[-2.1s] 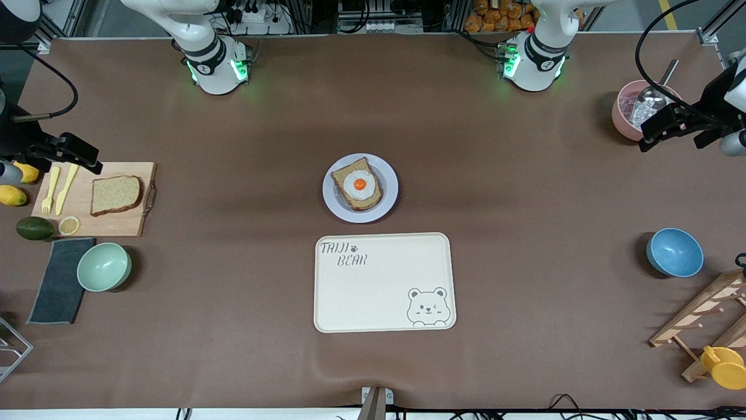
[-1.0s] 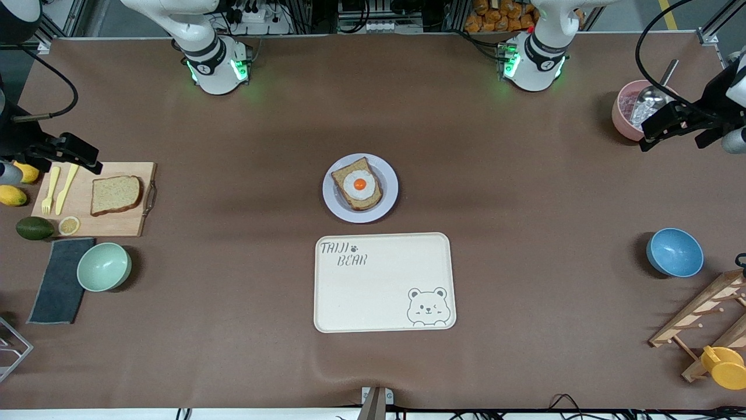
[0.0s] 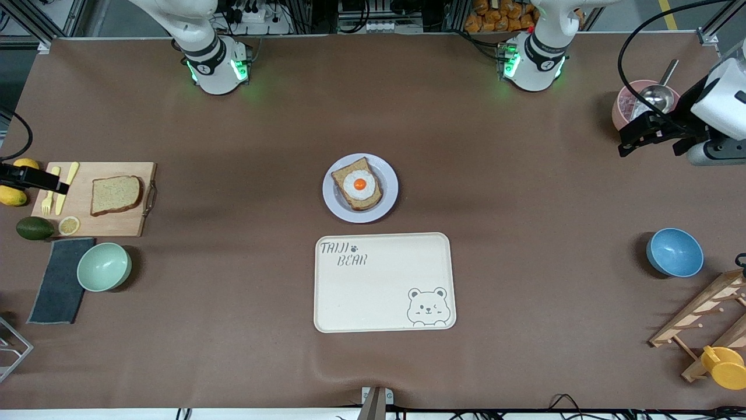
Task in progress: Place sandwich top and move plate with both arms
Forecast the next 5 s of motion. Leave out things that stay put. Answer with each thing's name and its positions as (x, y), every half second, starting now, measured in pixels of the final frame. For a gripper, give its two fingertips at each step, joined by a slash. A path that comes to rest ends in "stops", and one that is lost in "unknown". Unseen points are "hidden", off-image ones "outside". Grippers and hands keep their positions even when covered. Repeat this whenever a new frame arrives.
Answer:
robot's left gripper: (622, 153)/(672, 151) (618, 154)/(667, 153) (612, 156)/(660, 155) (601, 156)/(648, 156) (599, 158)/(645, 158) (590, 166)/(635, 166) (587, 174)/(631, 174) (584, 185)/(627, 184) (577, 190)/(618, 190) stops
robot's right gripper: (27, 186)/(66, 190) (25, 202)/(59, 202) (31, 219)/(61, 217) (43, 223)/(70, 218) (58, 218)/(79, 212) (74, 211)/(91, 206) (83, 209)/(96, 205) (87, 206)/(99, 202) (90, 202)/(96, 200) stops

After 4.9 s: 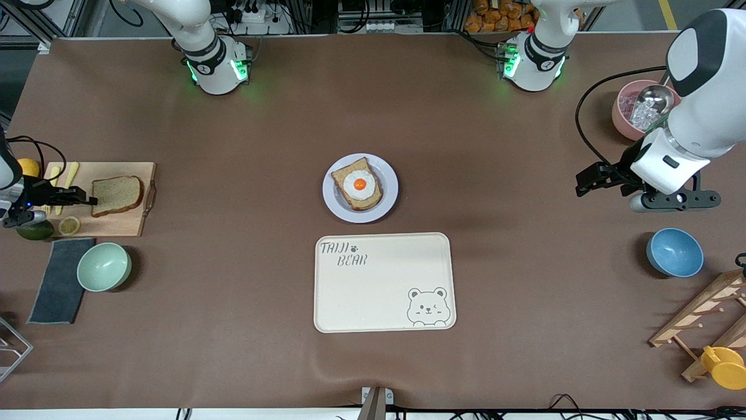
plain bread slice: (117, 195) (120, 196) (138, 197) (158, 198) (186, 198) (225, 198) (265, 198) (301, 199) (327, 197) (342, 192) (356, 185)
robot's left gripper: (579, 193)/(620, 192) (580, 196)/(620, 195) (579, 196)/(619, 195) (579, 197)/(619, 196) (579, 197)/(619, 196) (573, 196)/(611, 195) (554, 201)/(589, 200) (545, 203)/(578, 201) (540, 203)/(573, 202) (539, 202)/(572, 202) (541, 197)/(575, 195)
robot's right gripper: (95, 201)/(95, 201) (94, 201)/(95, 201) (103, 199)/(103, 199) (126, 204)/(126, 204) (164, 205)/(164, 205) (210, 201)/(210, 201) (244, 201)/(244, 201) (282, 206)/(282, 206) (299, 201)/(299, 201) (325, 192)/(325, 192) (333, 186)/(333, 185)

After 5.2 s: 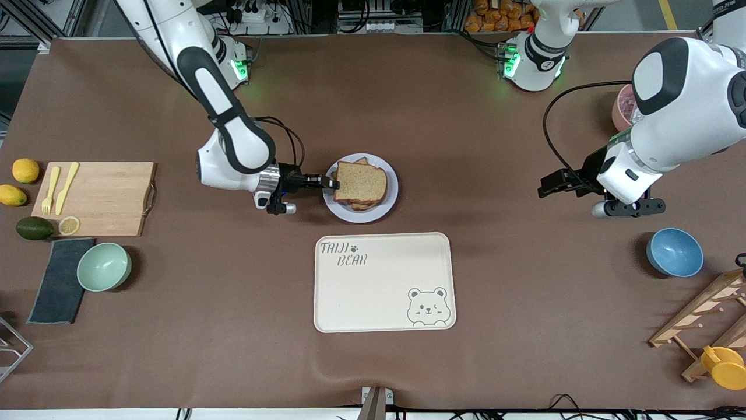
robot's left gripper: (541, 194)/(575, 193) (533, 192)/(567, 191) (515, 190)/(549, 190) (501, 186)/(536, 187) (502, 188)/(535, 188) (496, 210)/(524, 207) (481, 213)/(508, 213) (451, 202)/(474, 206) (424, 198)/(446, 201) (412, 208)/(434, 210) (405, 199)/(421, 203)
robot's right gripper: (338, 184)/(339, 184) (342, 181)/(343, 181) (341, 182)/(343, 182) (336, 183)/(344, 182) (325, 191)/(333, 190) (284, 200)/(291, 199) (211, 208)/(218, 206) (143, 206)/(167, 203) (124, 186)/(160, 187) (62, 153)/(105, 155) (71, 167)/(111, 169)

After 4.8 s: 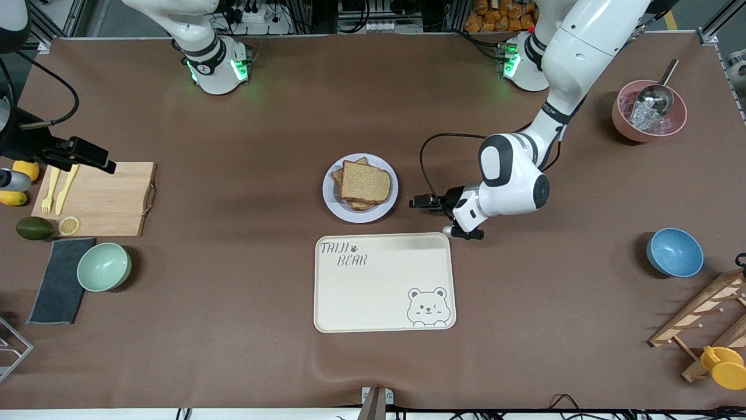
robot's left gripper: (410, 205)/(430, 208) (402, 195)/(416, 201) (397, 194)/(404, 199) (395, 190)/(400, 195) (396, 189)/(400, 194) (395, 189)/(398, 193) (394, 190)/(396, 193) (392, 189)/(394, 191) (390, 188)/(391, 189) stops
robot's right gripper: (73, 167)/(112, 169) (68, 166)/(109, 168) (54, 168)/(97, 171) (38, 167)/(81, 171) (40, 167)/(83, 171) (44, 169)/(87, 173) (47, 168)/(90, 172) (52, 169)/(95, 172) stops

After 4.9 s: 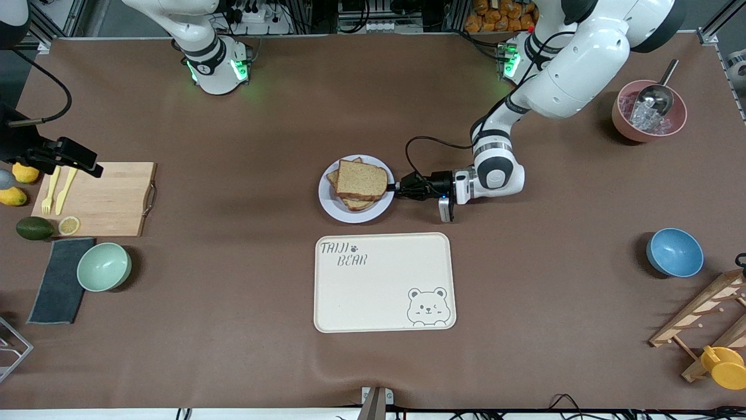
plain bread slice: (361, 180) (359, 182) (368, 201) (382, 222) (399, 245) (397, 261) (397, 267) stops
round lavender plate: (357, 189) (353, 190) (361, 209) (377, 231) (394, 252) (392, 269) (393, 274) stops
bread slice with fried egg: (354, 184) (351, 187) (357, 205) (371, 226) (389, 248) (387, 263) (388, 270) stops
robot's left gripper: (388, 189)/(388, 189) (386, 190)/(386, 190) (396, 204)/(396, 205) (412, 226)/(412, 226) (430, 245)/(430, 245) (427, 261)/(427, 261) (426, 267)/(426, 267) (428, 268)/(428, 268) (429, 267)/(429, 268) (436, 266)/(438, 270) (441, 268)/(445, 269)

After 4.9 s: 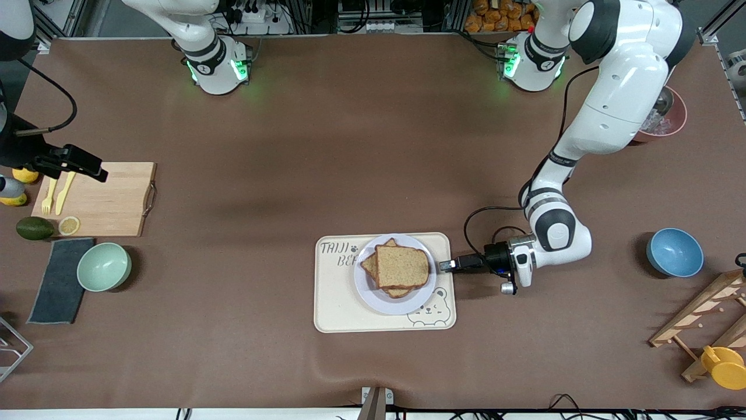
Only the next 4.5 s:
robot's left gripper: (441, 267)/(444, 269) (446, 266)/(452, 265) (477, 249)/(489, 248) (526, 229)/(549, 228) (561, 199)/(599, 197) (602, 181)/(650, 176) (626, 172)/(676, 165) (645, 141)/(697, 133) stops

